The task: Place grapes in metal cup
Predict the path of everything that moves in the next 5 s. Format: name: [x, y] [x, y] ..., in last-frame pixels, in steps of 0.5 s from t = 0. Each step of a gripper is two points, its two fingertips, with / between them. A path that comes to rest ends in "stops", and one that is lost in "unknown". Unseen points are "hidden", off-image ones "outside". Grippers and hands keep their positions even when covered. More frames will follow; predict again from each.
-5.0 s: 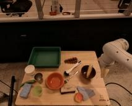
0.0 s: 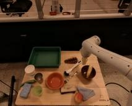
bunch of purple grapes: [71, 61] [71, 61] [71, 61] [71, 61] [71, 61] [71, 61] [71, 61] [71, 61] [71, 60] [70, 59] [70, 58]
robot's right gripper: [84, 64]/[81, 52] [83, 63]/[80, 51] [82, 62]/[79, 51] [82, 62]/[78, 51] [81, 63]/[78, 52] [80, 63]/[77, 53] [79, 64]/[75, 54] [75, 63]/[72, 53] [74, 64]/[71, 56] [73, 62]/[72, 60] [72, 59]/[72, 58]

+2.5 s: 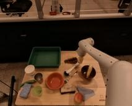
bunch of purple grapes: [71, 61] [71, 61] [71, 61] [71, 60] [70, 59] [70, 58] [69, 59] [67, 60] [66, 61] [65, 62] [63, 64]
robot's right gripper: [80, 63]/[77, 53] [79, 64]/[75, 54] [75, 63]/[72, 53] [74, 64]/[71, 56] [73, 62]/[72, 60] [72, 59]/[72, 58] [72, 56]/[72, 56] [73, 57]/[73, 56] [72, 57]/[72, 56] [74, 58]/[73, 57] [71, 59]/[70, 58]

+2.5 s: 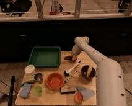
bunch of purple grapes: [70, 58] [69, 59] [67, 60] [66, 61] [65, 62] [63, 64] [62, 65] [61, 66] [59, 67] [58, 68] [57, 69]
robot's right gripper: [72, 59]/[72, 58] [72, 56]/[72, 56] [73, 57]/[73, 56] [72, 57]/[72, 56] [74, 58]/[73, 57] [71, 59]/[70, 58] [70, 60]/[69, 59] [67, 62]/[66, 62] [64, 64]/[64, 63] [61, 65]/[61, 64] [58, 66]/[57, 65]

